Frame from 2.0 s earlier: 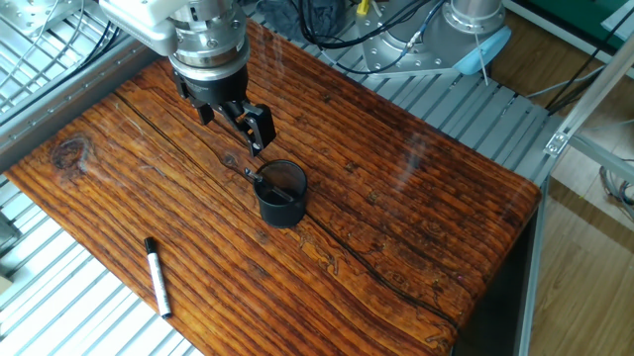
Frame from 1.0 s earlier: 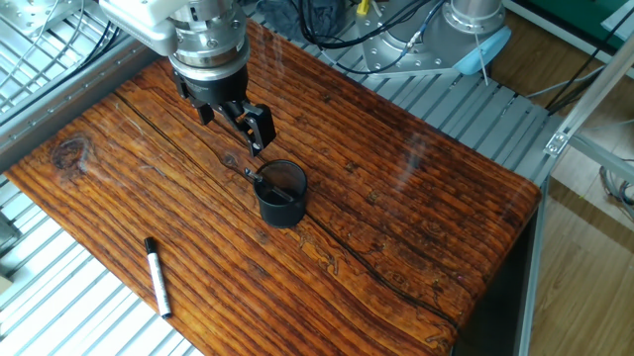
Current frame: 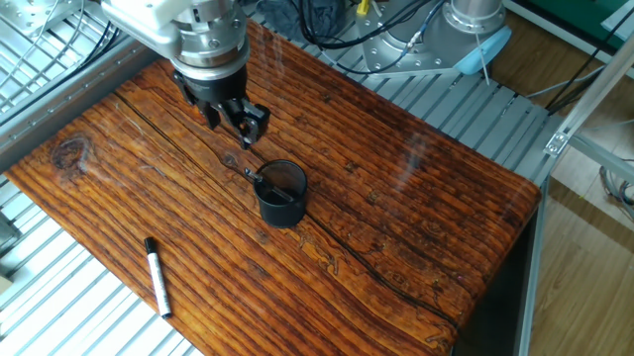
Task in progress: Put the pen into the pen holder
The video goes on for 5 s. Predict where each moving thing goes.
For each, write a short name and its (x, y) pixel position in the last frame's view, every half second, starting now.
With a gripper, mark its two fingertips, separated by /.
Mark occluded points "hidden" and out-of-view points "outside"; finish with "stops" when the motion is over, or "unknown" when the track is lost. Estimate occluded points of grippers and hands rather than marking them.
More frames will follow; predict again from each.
gripper: (232, 134)/(231, 133) (228, 127)/(228, 126) (221, 129)/(220, 128) (217, 166)/(216, 165) (215, 178)/(215, 178) (224, 181)/(223, 180) (226, 182)/(225, 182) (214, 194)/(213, 194) (198, 227)/(191, 227) (183, 245)/(182, 245) (191, 240)/(190, 240)

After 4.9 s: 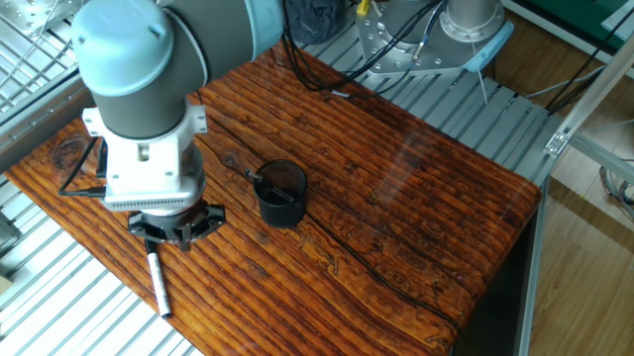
gripper: (187, 243)/(186, 244) (198, 236)/(190, 237) (181, 250)/(167, 253) (177, 266)/(154, 271) (174, 280)/(150, 285) (177, 290)/(152, 296) (173, 299)/(148, 304) (181, 285)/(158, 290) (183, 283)/(160, 288) (183, 292)/(159, 296) (177, 303)/(153, 306)

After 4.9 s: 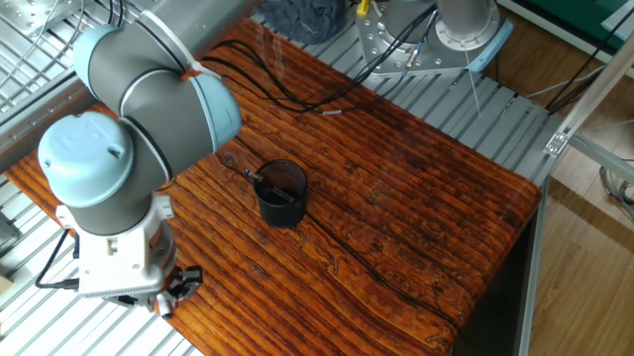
white marker pen with black cap: (157, 278) (157, 278) (157, 278) (170, 275) (200, 272) (215, 275) (193, 273) (169, 274) (174, 262) (177, 253) (178, 241)
gripper: (179, 301)/(155, 304) (175, 308)/(153, 311) (171, 317)/(158, 319) (171, 313)/(170, 313) (203, 310)/(202, 310) (212, 314)/(211, 314) (189, 312)/(188, 312) (166, 312)/(165, 312) (169, 305)/(168, 305) (175, 280)/(174, 280) (185, 270)/(184, 270)

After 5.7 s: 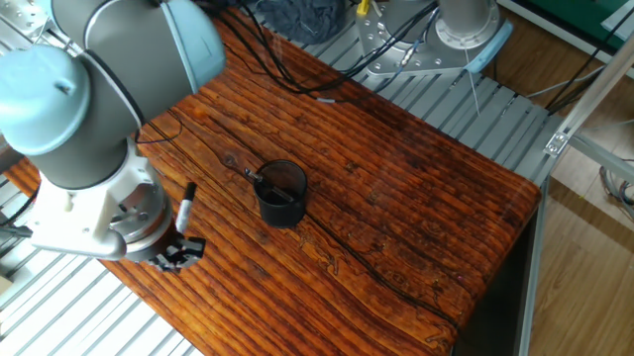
white marker pen with black cap: (180, 225) (167, 232) (169, 228) (183, 223) (194, 247) (201, 262) (198, 264) (192, 261) (186, 253) (185, 246) (185, 240)
gripper: (176, 266)/(175, 266) (157, 275)/(156, 275) (158, 269)/(157, 269) (173, 263)/(172, 263) (178, 295)/(177, 295) (178, 307)/(177, 307) (172, 305)/(171, 305) (168, 305)/(167, 304) (163, 293)/(162, 293) (162, 288)/(161, 288) (161, 284)/(160, 283)

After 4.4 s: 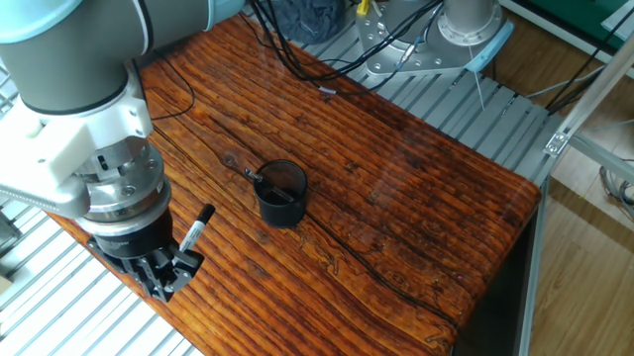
white marker pen with black cap: (185, 247) (183, 243) (194, 228) (210, 216) (220, 218) (230, 221) (240, 217) (245, 213) stops
gripper: (163, 289)/(162, 289) (161, 286)/(160, 286) (165, 275)/(164, 274) (179, 254)/(179, 254) (188, 252)/(187, 251) (194, 257)/(193, 256) (207, 251)/(206, 251) (218, 247)/(217, 246) stops

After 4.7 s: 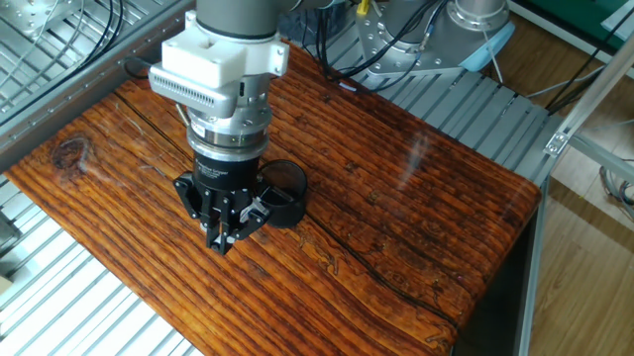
white marker pen with black cap: (246, 212) (245, 214) (245, 213) (249, 206) (253, 201) (254, 199) (256, 199) (255, 204) (257, 204) (263, 199) (269, 193)
gripper: (220, 243)/(219, 243) (218, 246)/(217, 246) (219, 245)/(218, 244) (223, 240)/(222, 240) (229, 227)/(228, 227) (233, 224)/(232, 224) (232, 226)/(232, 226) (231, 233)/(230, 232) (234, 234)/(233, 234) (242, 229)/(241, 228) (248, 224)/(247, 224)

